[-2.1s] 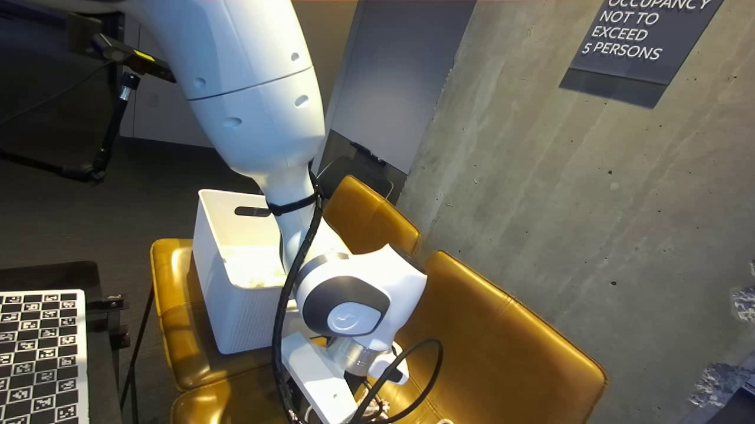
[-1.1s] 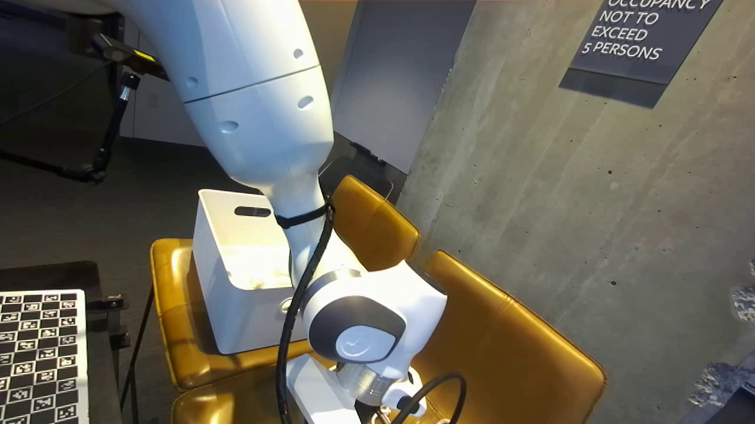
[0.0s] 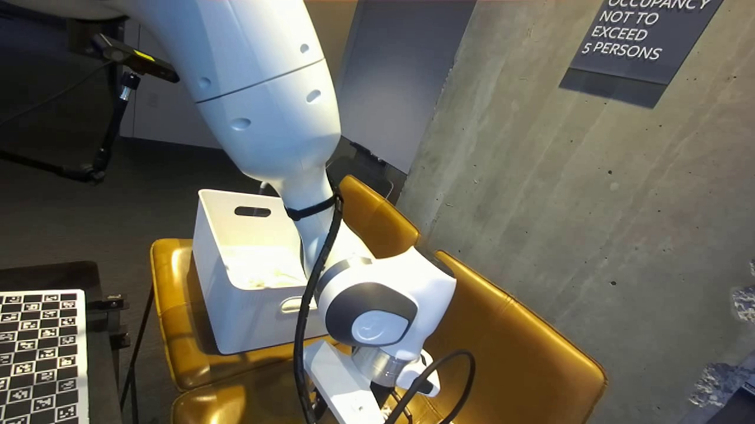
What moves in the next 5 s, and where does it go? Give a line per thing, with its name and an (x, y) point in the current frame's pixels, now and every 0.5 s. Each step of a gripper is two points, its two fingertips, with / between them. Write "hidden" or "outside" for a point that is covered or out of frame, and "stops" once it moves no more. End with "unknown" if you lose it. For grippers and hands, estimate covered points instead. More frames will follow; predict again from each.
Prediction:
long white rope: hidden hidden hidden hidden hidden (321, 417) (321, 416) (321, 414) (321, 407) (331, 407) (364, 390)
gripper: outside/(317, 423) outside outside outside outside outside outside/(299, 407) outside/(280, 422) outside outside (378, 379)/(375, 376)

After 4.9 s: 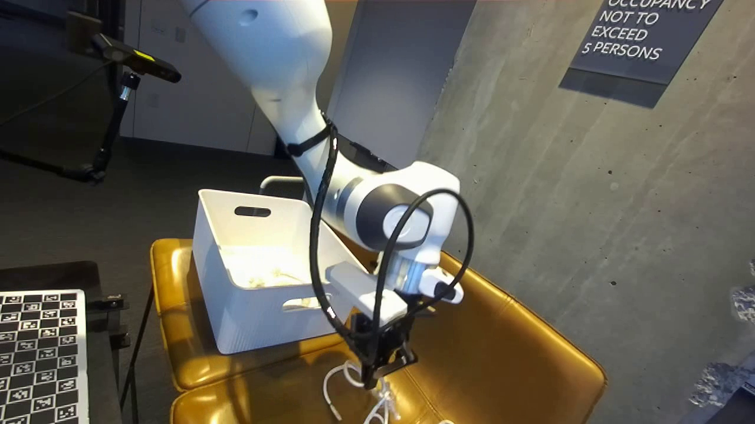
long white rope: (361, 398) (385, 340) (420, 280) (402, 213) (364, 188) (339, 211) (314, 233) (312, 264) (314, 289) stops
frayed white rope: (444, 422) (444, 422) (444, 422) (425, 416) (407, 412) (402, 411) (396, 410) stops
gripper: (366, 393)/(363, 389) (436, 275)/(433, 273) (465, 184)/(462, 182) (441, 68)/(437, 67) outside (343, 22)/(340, 22) (321, 99)/(319, 98) (294, 149)/(281, 142) (333, 225)/(294, 201) (371, 297)/(322, 271) (373, 338)/(325, 322)

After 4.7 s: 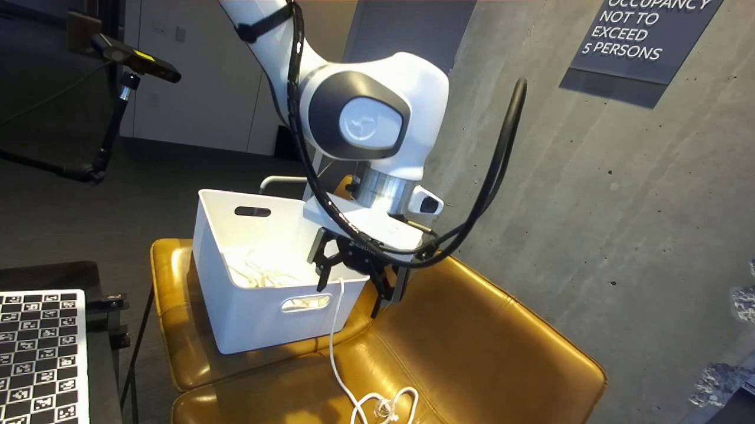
long white rope: (314, 289) (314, 289) (315, 289) (320, 289) (325, 289) (331, 269) (336, 212) (287, 161) (265, 180) (291, 237) (293, 246)
frayed white rope: (395, 410) (395, 410) (395, 410) (392, 408) (389, 407) (385, 404) (377, 396) stops
gripper: (374, 314)/(324, 291) (372, 346)/(324, 334) (362, 345)/(318, 338) (350, 348)/(328, 345) (349, 337)/(347, 337) (387, 259)/(385, 259) (381, 136)/(379, 136) (318, 25)/(316, 24) (310, 78)/(308, 78) (321, 161)/(319, 160) (333, 161)/(328, 159)

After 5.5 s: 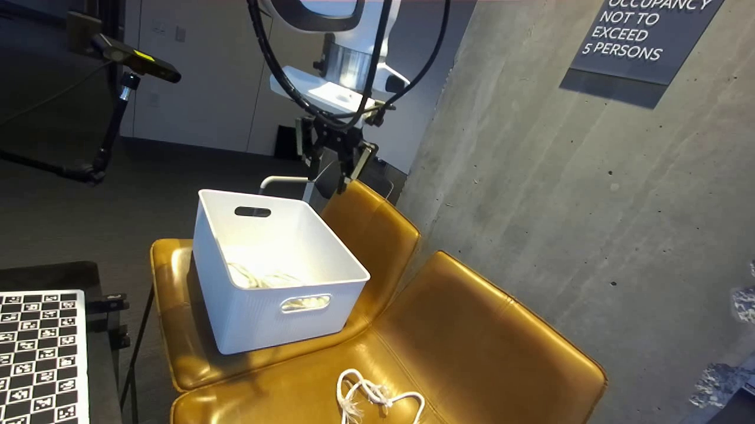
frayed white rope: (377, 396) (377, 396) (377, 396) (377, 396) (377, 396) (377, 396) (377, 396) (377, 398) (375, 403) (399, 372) (397, 279)
gripper: (340, 193)/(315, 181) (369, 284)/(325, 254) (372, 372)/(329, 330) outside/(362, 392) outside outside outside outside outside (473, 341)/(469, 339) (437, 215)/(433, 213)

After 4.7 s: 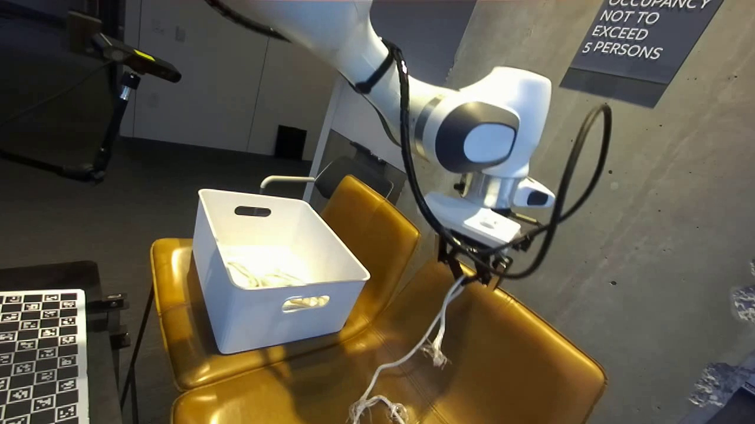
frayed white rope: (410, 351) (390, 243) (353, 143) (271, 87) (259, 122) (285, 171) (263, 263) (260, 276) stops
gripper: (463, 293)/(460, 291) (422, 180)/(419, 179) (371, 80)/(368, 79) (293, 12)/(290, 11) (275, 57)/(272, 56) (303, 111)/(300, 110) (316, 138)/(301, 132) (326, 166)/(292, 150) (347, 262)/(308, 235) (364, 334)/(325, 302) (378, 388)/(339, 354)

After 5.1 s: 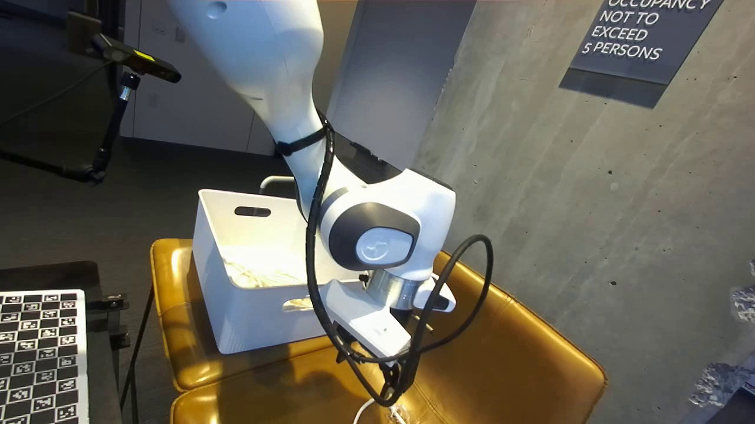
short white rope: (379, 410) (379, 410) (379, 410) hidden hidden hidden (380, 312) (334, 213) (259, 184) (253, 208) (256, 261)
gripper: (382, 398)/(343, 363) (384, 423)/(346, 386) outside/(340, 416) outside outside outside/(368, 423) (390, 300)/(385, 298) (344, 195)/(340, 194) (264, 168)/(261, 167) (264, 189)/(260, 188) (277, 199)/(256, 190)

